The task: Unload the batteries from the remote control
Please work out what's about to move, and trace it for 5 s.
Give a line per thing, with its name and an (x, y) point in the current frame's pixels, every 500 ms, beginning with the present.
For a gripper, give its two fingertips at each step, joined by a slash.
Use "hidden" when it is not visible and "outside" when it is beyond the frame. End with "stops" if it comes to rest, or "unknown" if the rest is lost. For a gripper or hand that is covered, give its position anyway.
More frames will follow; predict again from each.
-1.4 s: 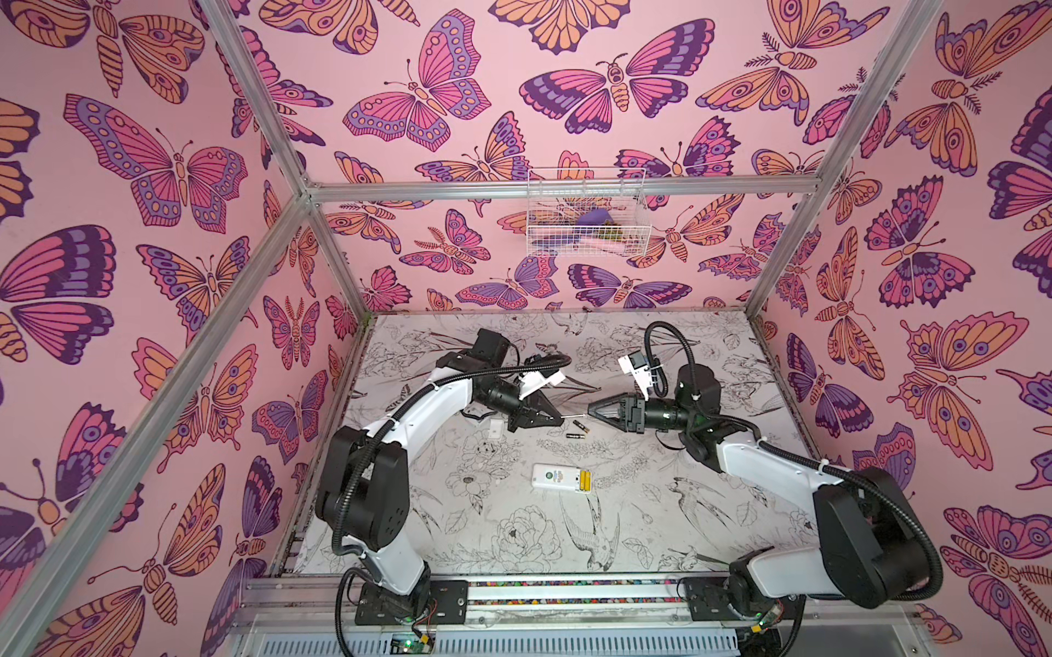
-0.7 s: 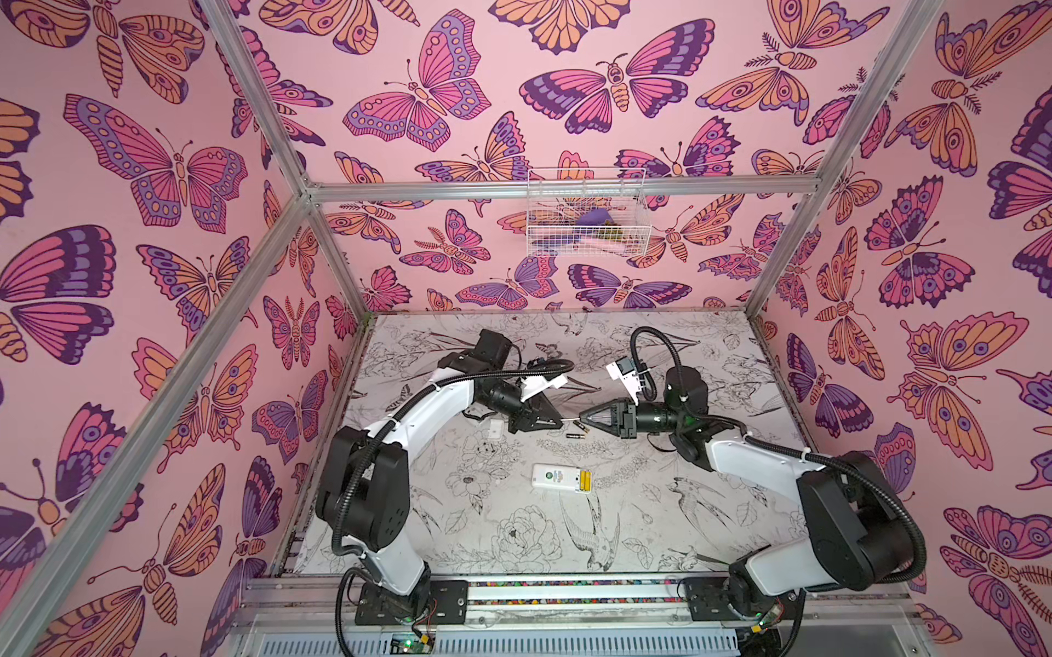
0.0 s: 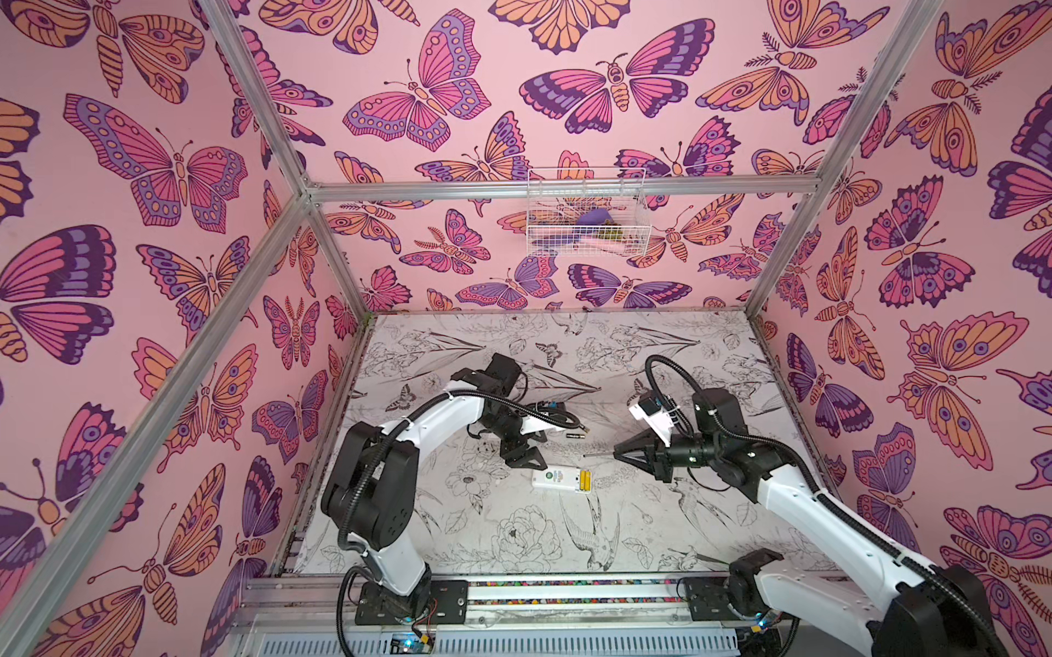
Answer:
robot's left gripper: (545, 442)/(545, 469) (548, 456)/(545, 487) (544, 465)/(541, 493) stops
robot's right gripper: (615, 455)/(616, 451) (612, 485)/(613, 479) (609, 495)/(609, 489) (603, 489)/(604, 482) stops

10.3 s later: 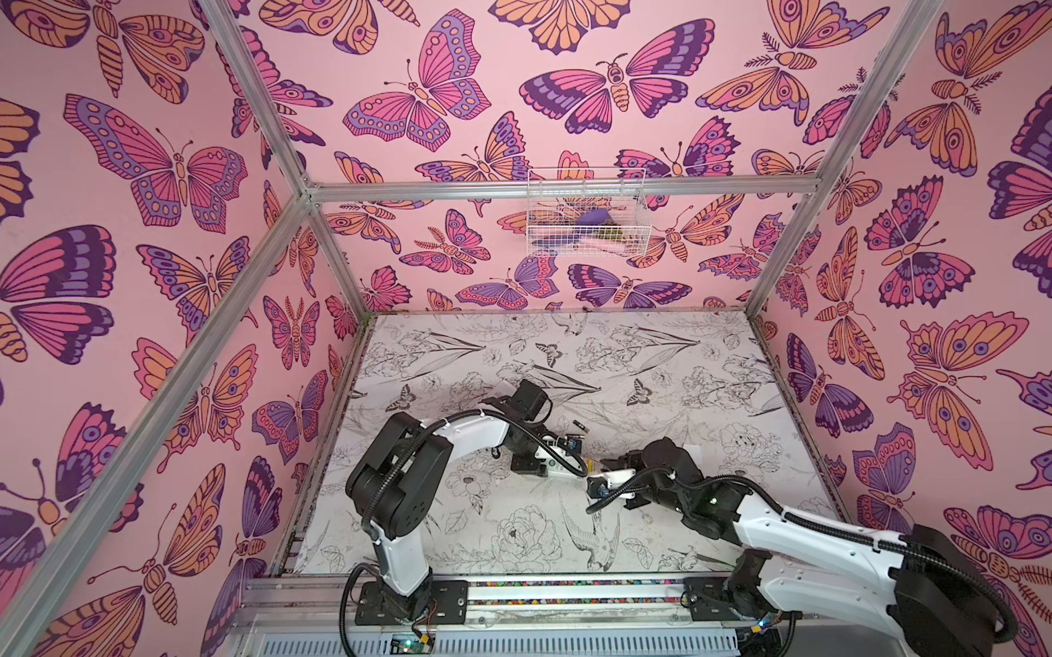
white remote control: (565, 466) (555, 455) (544, 444) (535, 433) (533, 419) (531, 406) (534, 396) (533, 397) (541, 382) (570, 400) (593, 442)
robot's left gripper: (548, 455)/(545, 476) (547, 454)/(544, 475) (535, 444)/(533, 465) (519, 420)/(516, 442) (512, 393)/(509, 413) (517, 390)/(513, 408) (519, 384)/(516, 402) (517, 385)/(515, 403) (520, 377)/(519, 396) (552, 385)/(556, 407) (575, 439)/(579, 461)
robot's right gripper: (602, 469)/(603, 462) (611, 465)/(611, 458) (616, 452)/(619, 445) (611, 440)/(616, 437) (586, 451)/(591, 450) (573, 450)/(577, 448) (563, 445)/(567, 443) (562, 444)/(566, 442) (565, 445)/(569, 443) (627, 445)/(632, 445) (649, 468)/(655, 469)

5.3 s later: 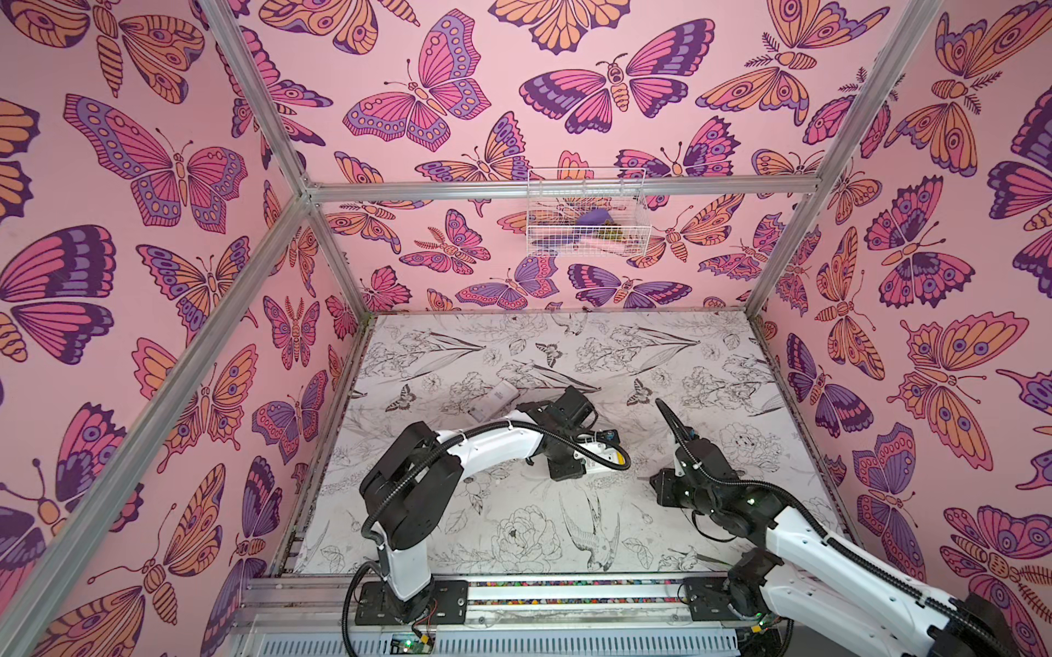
robot's left gripper: (574, 454)/(579, 475) (572, 465)/(576, 486) (572, 462)/(577, 487) (570, 454)/(578, 488) (553, 424)/(568, 455) (539, 411)/(556, 441) (540, 428)/(549, 459) (551, 448)/(553, 479) (568, 458)/(566, 490) stops
robot's right gripper: (651, 481)/(656, 482) (655, 489)/(661, 490) (654, 498)/(659, 500) (645, 498)/(650, 500) (636, 480)/(641, 482) (618, 459)/(623, 460) (596, 452)/(601, 452) (590, 454)/(594, 454) (600, 464)/(605, 465) stops

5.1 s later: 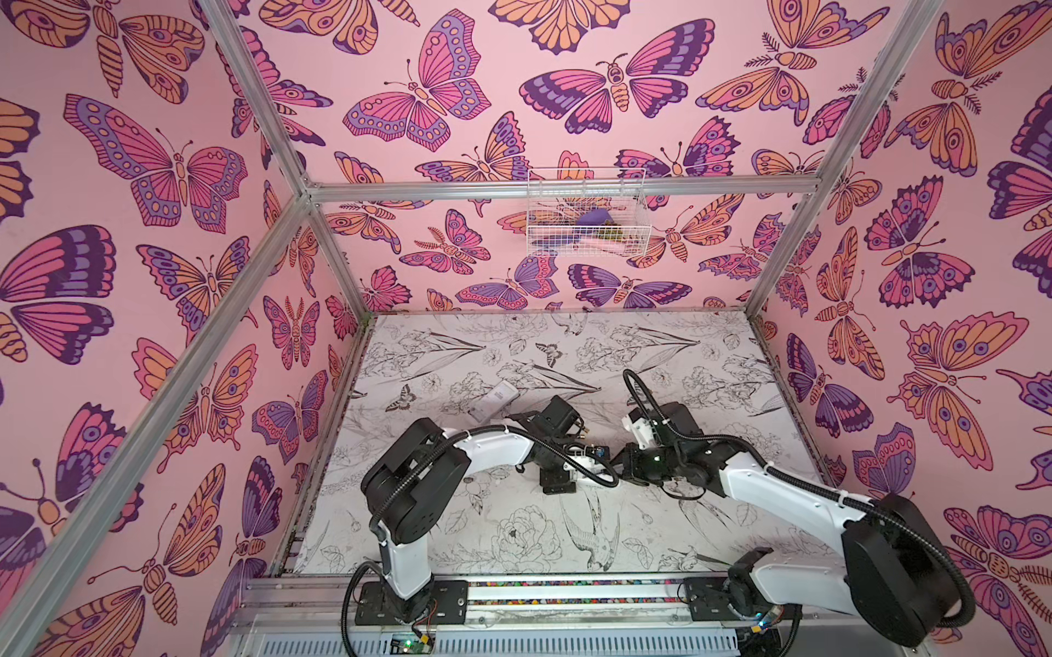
robot's left gripper: (573, 460)/(573, 491) (580, 466)/(581, 487) (591, 464)/(595, 492) (581, 463)/(585, 490) (582, 465)/(585, 487) (582, 466)/(585, 487) (580, 466)/(583, 487) (578, 458)/(582, 486) (558, 414)/(570, 444) (502, 381)/(530, 406) (452, 374)/(487, 383)
robot's right gripper: (604, 471)/(608, 472) (614, 471)/(618, 473) (614, 474)/(618, 476) (609, 475)/(613, 477) (609, 472)/(612, 473) (607, 474)/(611, 475) (605, 471)/(608, 473) (613, 464)/(616, 465) (635, 429)/(639, 432) (632, 410)/(635, 413) (625, 401)/(627, 404)

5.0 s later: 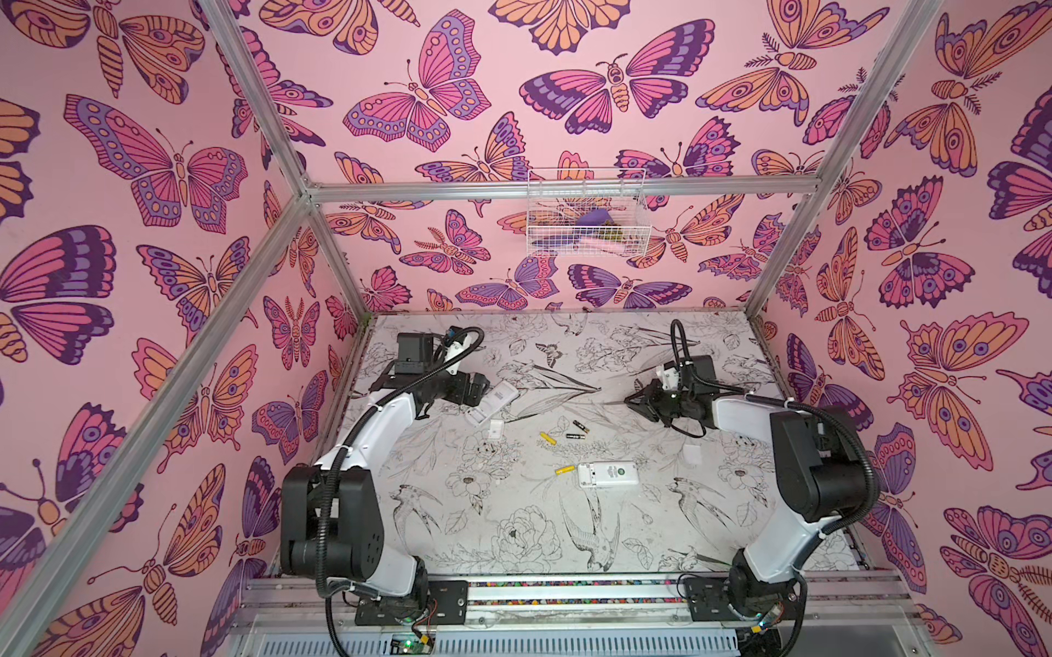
robot's left gripper: (454, 374)/(488, 384) (439, 373)/(474, 379) (429, 373)/(465, 377) (420, 373)/(457, 375) (415, 377)/(451, 379) (416, 378)/(452, 381) (416, 378)/(452, 382) (417, 377)/(453, 382) (417, 376)/(453, 381) (427, 380)/(462, 386) (451, 397)/(483, 408)
robot's right gripper: (625, 401)/(628, 404) (622, 397)/(629, 406) (627, 404)/(638, 419) (634, 407)/(656, 424) (627, 404)/(662, 413) (637, 413)/(675, 416) (636, 415)/(674, 410) (634, 412)/(672, 401) (631, 403)/(669, 392) (656, 404)/(698, 399) (683, 407)/(724, 409)

